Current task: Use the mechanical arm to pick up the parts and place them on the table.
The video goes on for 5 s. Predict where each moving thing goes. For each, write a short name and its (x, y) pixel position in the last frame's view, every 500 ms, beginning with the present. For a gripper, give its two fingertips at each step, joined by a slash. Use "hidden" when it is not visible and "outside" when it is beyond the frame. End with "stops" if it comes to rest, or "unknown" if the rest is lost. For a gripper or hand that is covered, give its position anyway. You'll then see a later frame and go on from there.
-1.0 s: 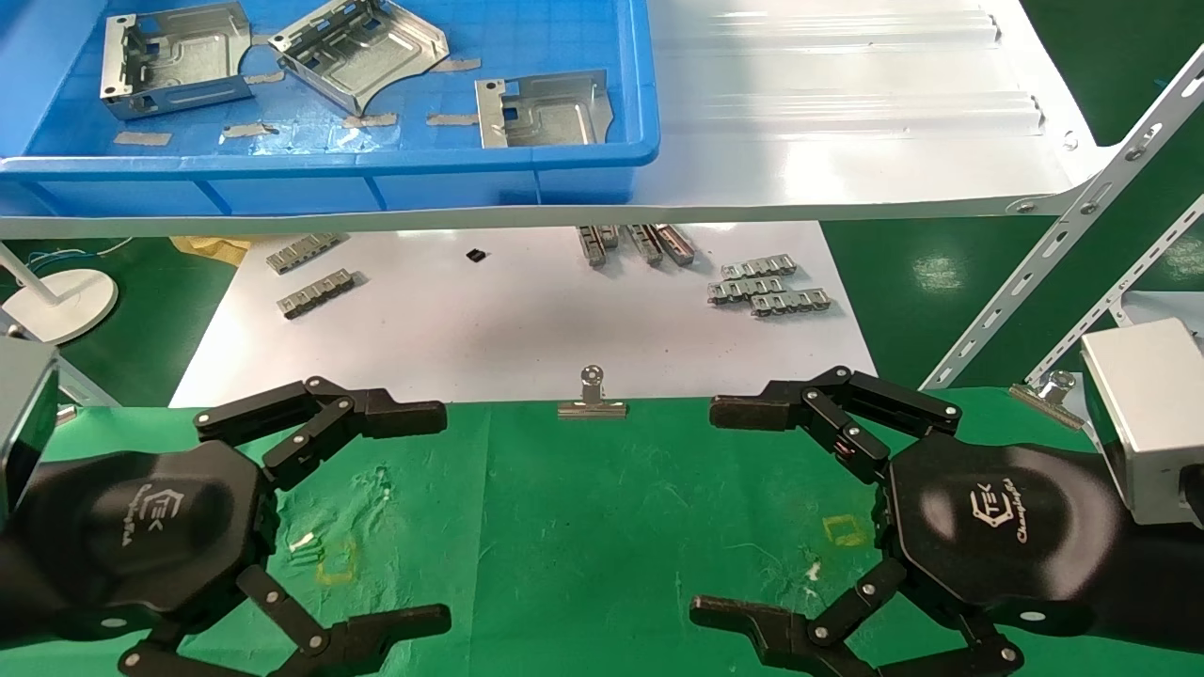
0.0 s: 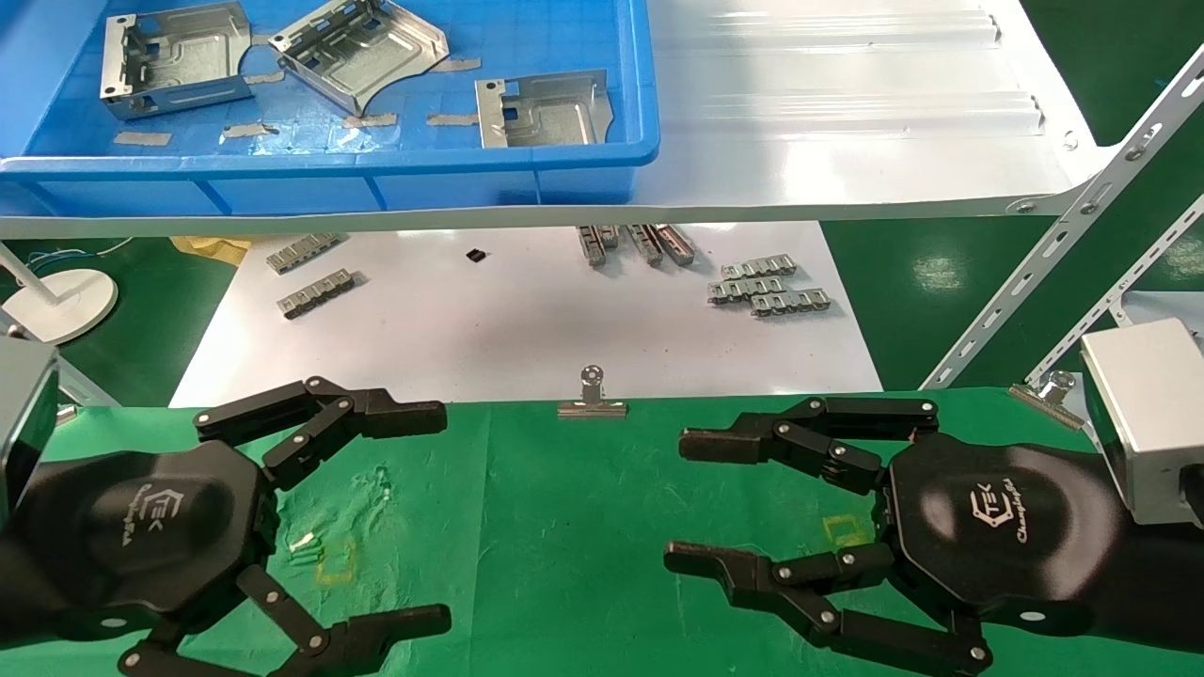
stamped silver metal bracket: (359, 51) (359, 51) (359, 51) (359, 51) (359, 51) (359, 51) (360, 47) (366, 30) (394, 65) (383, 200) (342, 393)
robot's left gripper: (469, 601)/(463, 434) (469, 602)/(463, 434) (467, 415)/(442, 275) (448, 16)/outside (380, 8)/outside (379, 44)/outside (371, 33)/(327, 6) (357, 2)/outside outside (374, 46)/(367, 28) (357, 271)/(354, 254)
robot's right gripper: (782, 537)/(780, 438) (770, 502)/(770, 466) (768, 487)/(768, 479) (768, 487)/(768, 479) (768, 487)/(768, 479) (768, 487)/(768, 479) (768, 487)/(768, 479) (768, 487)/(768, 479) (768, 492)/(768, 475) (774, 517)/(773, 453) (791, 554)/(788, 427)

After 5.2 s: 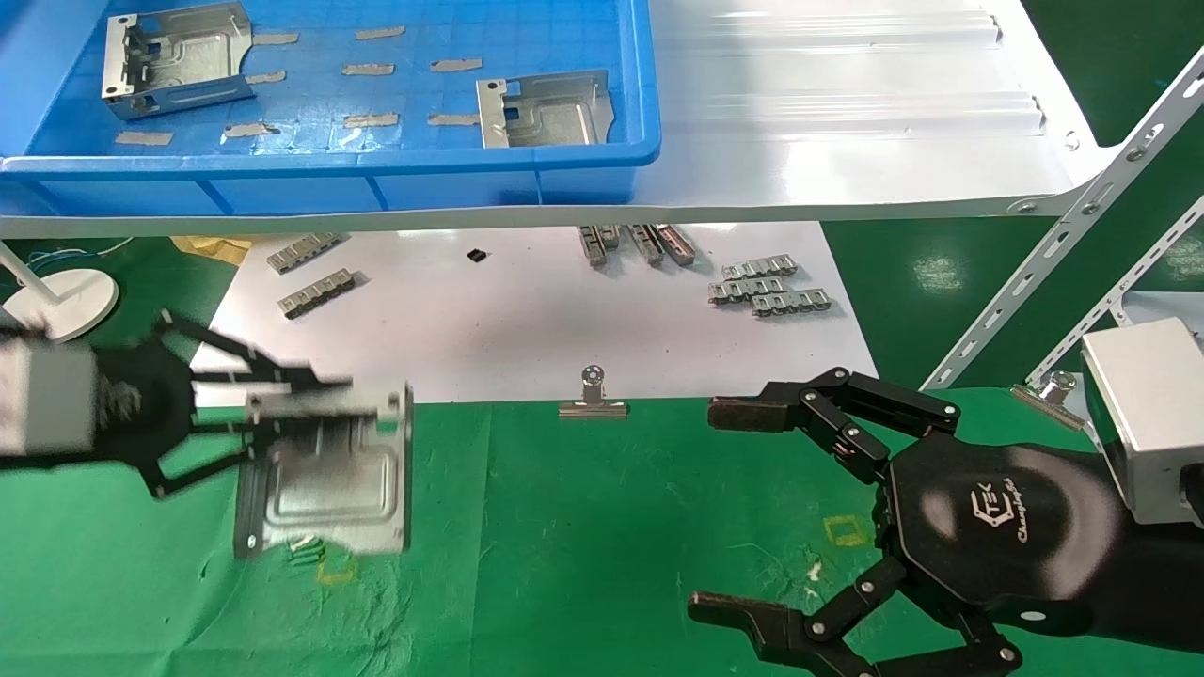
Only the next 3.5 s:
stamped silver metal bracket: (325, 470) (347, 555) (343, 550) stops
robot's left gripper: (376, 396)/(376, 380) (381, 486)/(383, 473) (363, 501)/(366, 486) (359, 444)/(353, 408) (358, 438)/(340, 369) (385, 444)/(362, 355) (415, 452)/(392, 352) (441, 489)/(423, 370)

